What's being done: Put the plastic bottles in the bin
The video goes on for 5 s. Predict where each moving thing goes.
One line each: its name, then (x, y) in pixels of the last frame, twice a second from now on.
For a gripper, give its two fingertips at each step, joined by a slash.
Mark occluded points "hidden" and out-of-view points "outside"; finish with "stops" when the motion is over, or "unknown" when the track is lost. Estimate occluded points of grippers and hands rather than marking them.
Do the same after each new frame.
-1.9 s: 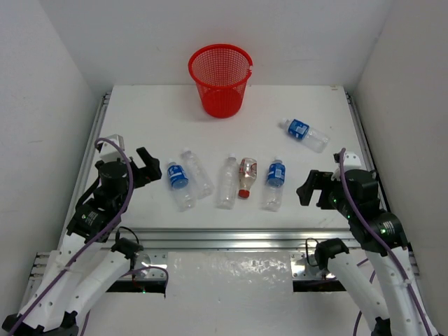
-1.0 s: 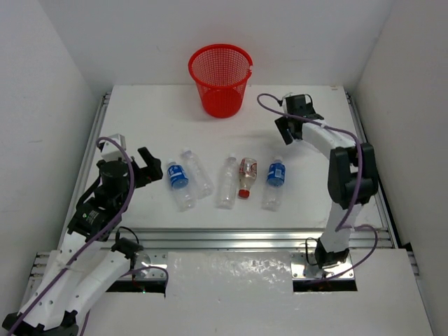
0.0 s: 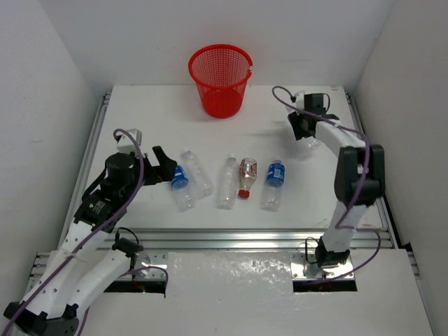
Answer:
blue-label plastic bottle: (305, 132) (238, 143) (235, 152) (225, 95) (224, 78) stops
blue-label plastic bottle: (274, 184) (274, 184) (274, 184) (274, 184) (274, 184) (273, 178) (271, 167) (256, 173) hidden hidden (206, 78)
robot's left gripper: (152, 166)/(176, 163) (213, 134)/(224, 142) (236, 144)/(239, 146) (191, 51)/(202, 47) (195, 53)/(218, 47) (134, 103)/(157, 97) (214, 171)/(231, 177) (252, 175)/(264, 187) (248, 128)/(259, 131) (199, 39)/(211, 35) (185, 43)/(208, 36)
robot's right gripper: (300, 133)/(311, 129) (240, 154)/(245, 147) (236, 166)/(239, 159) (268, 173)/(289, 168) (270, 193)/(291, 192) (265, 187)/(287, 191) (273, 183)/(278, 183) (256, 195)/(259, 188) (259, 191)/(274, 176) (275, 192)/(295, 188) (269, 201)/(288, 198)

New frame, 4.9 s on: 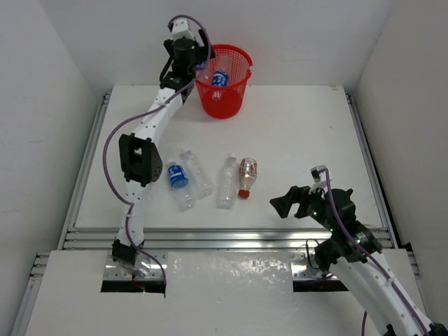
blue-label plastic bottle: (221, 76) (221, 77) (222, 78) (222, 78) (222, 78) (222, 78) (222, 78) (222, 78) (222, 79) (225, 88) (228, 91)
blue-label plastic bottle: (204, 74) (211, 87) (214, 92) (214, 92) (214, 92) (214, 92) (214, 92) (214, 92) (214, 92) (215, 94) (217, 95)
small red-capped bottle: (246, 176) (246, 176) (246, 176) (252, 177) (262, 176) (256, 174) (249, 144) (233, 79) (232, 86) (231, 89) (231, 90)
robot's left gripper: (187, 48)/(209, 41) (179, 46)/(203, 37) (166, 150)/(187, 143) (161, 164)/(183, 159) (204, 164)/(220, 166) (246, 163)/(258, 170) (256, 139)/(265, 142) (214, 31)/(227, 27) (207, 48)/(228, 40) (177, 93)/(199, 85) (166, 170)/(187, 165)
robot's right gripper: (272, 200)/(290, 196) (259, 201)/(279, 201) (239, 179)/(259, 180) (246, 182)/(258, 182) (255, 179)/(267, 177) (244, 187)/(251, 179) (250, 185)/(266, 171) (277, 186)/(301, 183) (269, 201)/(290, 198) (247, 197)/(267, 195) (223, 187)/(243, 185)

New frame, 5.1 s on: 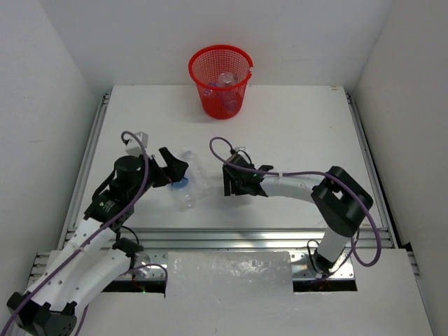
clear unlabelled bottle: (232, 182) (233, 179) (228, 190) (204, 80) (209, 79) (213, 84) stops
clear unlabelled bottle: (197, 173) (197, 173) (197, 173) (197, 173) (197, 173) (197, 173) (198, 173) (202, 171) (211, 165) (218, 151) (223, 117)
robot's left gripper: (166, 169)/(187, 165) (202, 175)/(217, 179) (236, 182)/(241, 186) (197, 61)/(210, 57) (194, 53)/(217, 49) (167, 24)/(193, 16) (129, 135)/(151, 126) (134, 166)/(157, 159) (161, 164)/(181, 163) (222, 161)/(231, 170) (226, 103)/(236, 104)
robot's right gripper: (227, 189)/(242, 188) (234, 198)/(241, 193) (230, 214)/(235, 195) (267, 190)/(289, 184) (267, 205)/(287, 198) (254, 212)/(274, 204) (208, 184)/(228, 174) (206, 187)/(219, 180) (225, 178)/(236, 173) (228, 186)/(234, 176) (250, 180)/(272, 170)

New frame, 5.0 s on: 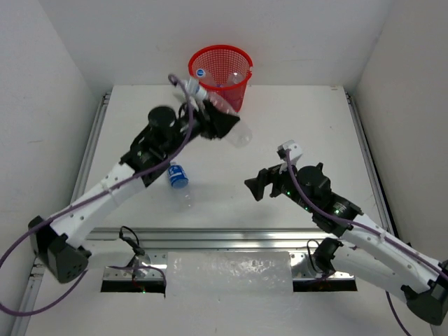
clear unlabelled bottle: (223, 117) (223, 102) (223, 87) (223, 77) (223, 77) (223, 77) (223, 77) (223, 77) (223, 77) (225, 82) (225, 83)
blue-label plastic bottle: (180, 185) (180, 185) (180, 185) (180, 185) (186, 184) (206, 178) (230, 166) (236, 123) (216, 57) (217, 69) (218, 72)
robot's left gripper: (226, 114)/(236, 116) (210, 44)/(222, 42) (201, 33)/(226, 31) (110, 114)/(134, 101) (117, 170)/(141, 160) (172, 169)/(190, 169) (230, 166)/(238, 175) (231, 107)/(241, 109) (206, 41)/(218, 40) (189, 34)/(212, 31) (147, 60)/(173, 51)
robot's right gripper: (246, 180)/(267, 169) (268, 195)/(291, 188) (261, 206)/(281, 199) (212, 196)/(231, 186) (177, 197)/(192, 189) (212, 192)/(222, 186) (229, 197)/(233, 186) (260, 179)/(283, 170) (270, 199)/(292, 193) (263, 212)/(284, 206) (271, 196)/(293, 191)

